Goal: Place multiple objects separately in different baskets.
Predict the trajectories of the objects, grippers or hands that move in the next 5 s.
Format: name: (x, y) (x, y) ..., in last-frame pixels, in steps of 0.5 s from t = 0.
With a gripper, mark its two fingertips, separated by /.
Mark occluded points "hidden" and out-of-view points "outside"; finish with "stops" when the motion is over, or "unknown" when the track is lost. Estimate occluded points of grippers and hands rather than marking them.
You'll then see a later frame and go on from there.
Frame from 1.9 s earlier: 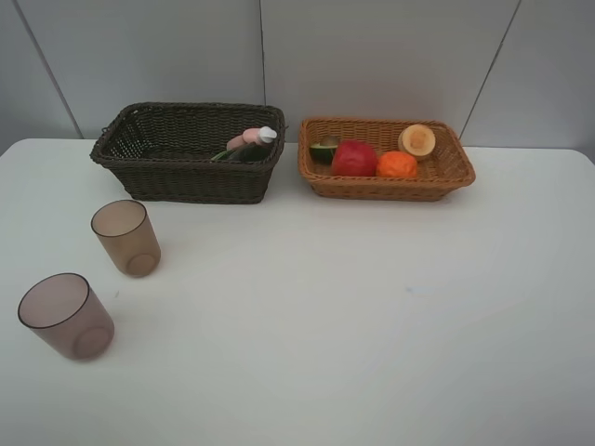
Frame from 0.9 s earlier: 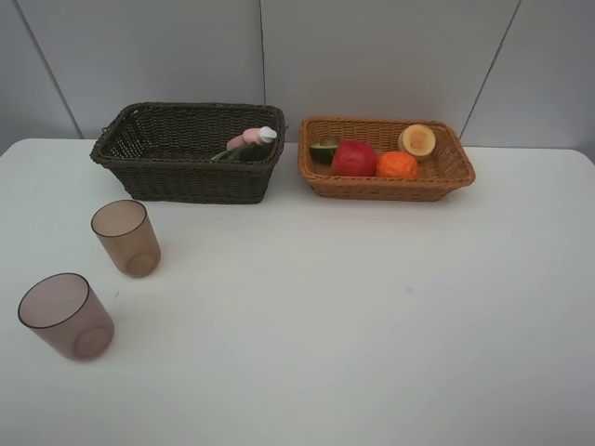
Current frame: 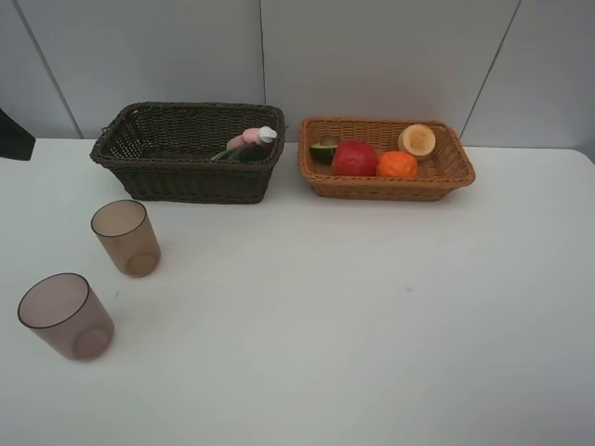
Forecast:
amber translucent cup: (126, 238) (126, 238) (126, 238) (126, 238) (125, 237) (123, 235) (122, 233) (123, 228) (119, 196) (117, 135) (119, 84)
black robot gripper: (29, 159)/(34, 140) (57, 190)/(57, 151) (86, 205)/(90, 170) (108, 224)/(116, 191) (110, 229)/(125, 198) (109, 231)/(131, 203) (108, 232)/(136, 204) (110, 226)/(136, 198) (106, 197)/(133, 160) (103, 134)/(129, 95) (103, 81)/(129, 45)

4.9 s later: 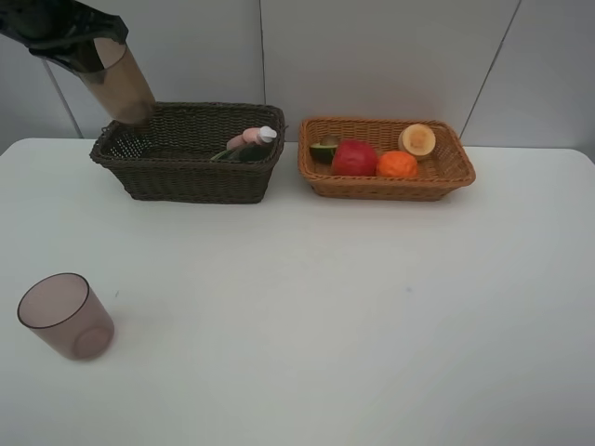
amber translucent cup: (116, 82) (133, 94) (141, 113) (145, 124) (153, 132) (158, 141) (167, 152) stops
black robot gripper: (99, 80)/(125, 39) (121, 88)/(146, 74) (136, 113)/(154, 102) (140, 123)/(156, 111) (142, 124)/(155, 112) (146, 128)/(156, 114) (134, 122)/(144, 105) (103, 120)/(112, 95) (66, 179)/(77, 158) (29, 237)/(41, 220) (25, 300)/(38, 283)

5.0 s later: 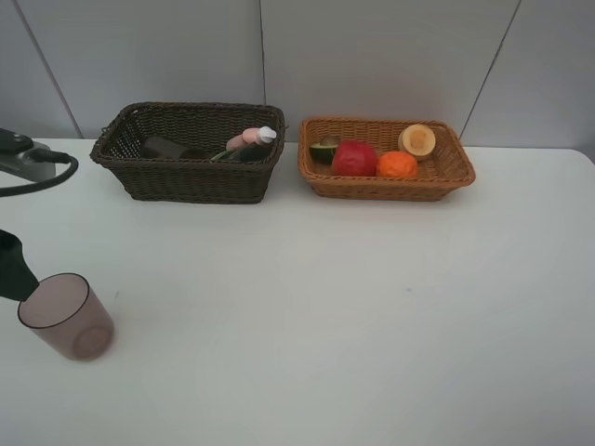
mauve translucent cup: (67, 316) (67, 316) (67, 316) (67, 317) (65, 318) (64, 289) (73, 191) (107, 109) (131, 104) (155, 99) (162, 98)
black robot gripper: (25, 300)/(38, 283) (35, 309)/(52, 289) (45, 319)/(67, 294) (52, 326)/(78, 298) (46, 324)/(79, 291) (45, 294)/(81, 251) (51, 199)/(82, 146) (86, 113)/(112, 67) (113, 108)/(138, 80) (139, 103)/(164, 93) (146, 103)/(170, 95)

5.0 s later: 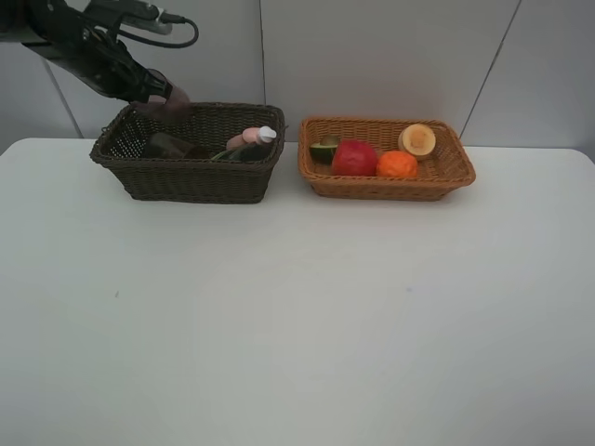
amber translucent cup: (176, 152) (174, 153) (171, 155) (167, 155) (162, 155) stops
mauve translucent cup: (162, 98) (164, 111) (176, 123) (185, 130) (193, 137) (198, 140) stops
black robot gripper: (146, 103)/(170, 95) (152, 114)/(173, 104) (156, 116)/(173, 102) (159, 116)/(172, 99) (161, 117)/(170, 96) (152, 107)/(157, 75) (124, 84)/(123, 39) (28, 74)/(40, 59) outside outside outside

